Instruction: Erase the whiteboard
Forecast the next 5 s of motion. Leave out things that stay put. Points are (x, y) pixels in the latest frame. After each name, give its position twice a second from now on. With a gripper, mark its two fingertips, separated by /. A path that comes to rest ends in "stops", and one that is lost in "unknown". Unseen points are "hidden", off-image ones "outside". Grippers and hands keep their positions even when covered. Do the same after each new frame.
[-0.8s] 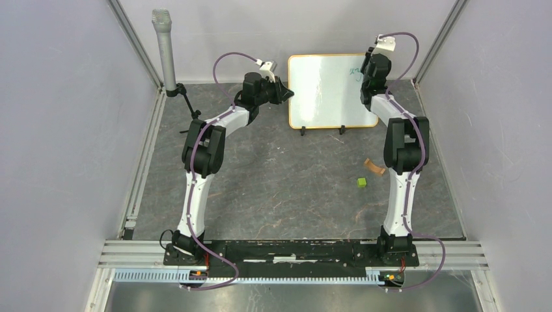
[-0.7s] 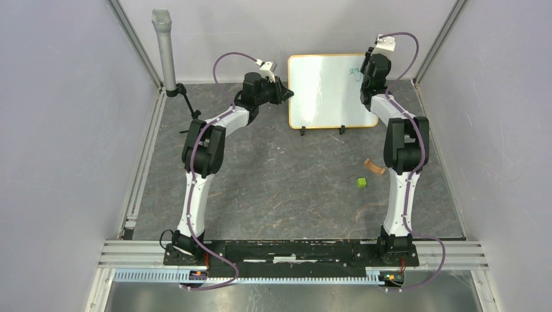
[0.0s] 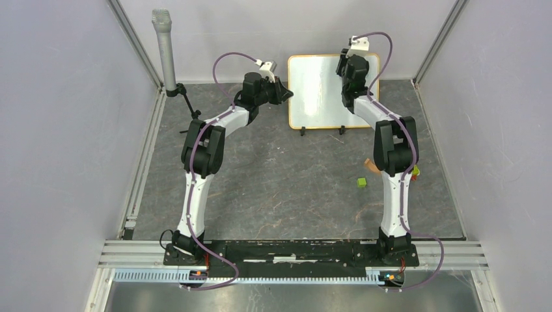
robot's right gripper: (343, 58)/(349, 59) (368, 62)/(373, 64) (343, 64)/(349, 65) (353, 68)/(359, 69) (365, 70)/(370, 72) (356, 72)/(361, 73) (356, 72)/(362, 73) (364, 71)/(369, 73) (355, 72)/(360, 73) (362, 71)/(374, 73) (358, 71)/(375, 74)

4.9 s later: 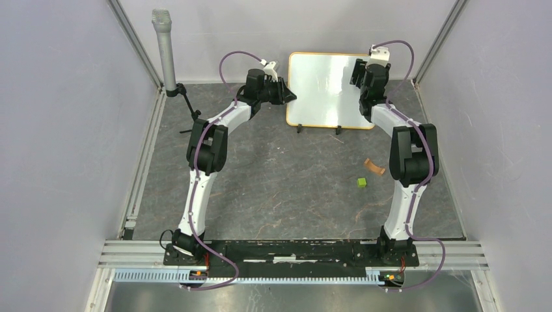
robot's left gripper: (291, 97)/(294, 97) (291, 97)/(294, 97) (291, 97)/(294, 97) (291, 97)/(294, 97) (291, 96)/(294, 97) (291, 96)/(294, 97) (291, 96)/(294, 97) (291, 97)/(294, 97) (291, 96)/(294, 97) (290, 97)/(294, 97) (275, 102)/(285, 102)
robot's right gripper: (358, 71)/(375, 74) (365, 67)/(378, 70) (365, 70)/(378, 72) (367, 70)/(374, 71) (352, 76)/(358, 77) (351, 75)/(357, 76) (369, 66)/(375, 68) (353, 60)/(359, 61) (357, 62)/(363, 63) (342, 83)/(348, 84) (321, 117)/(328, 116)

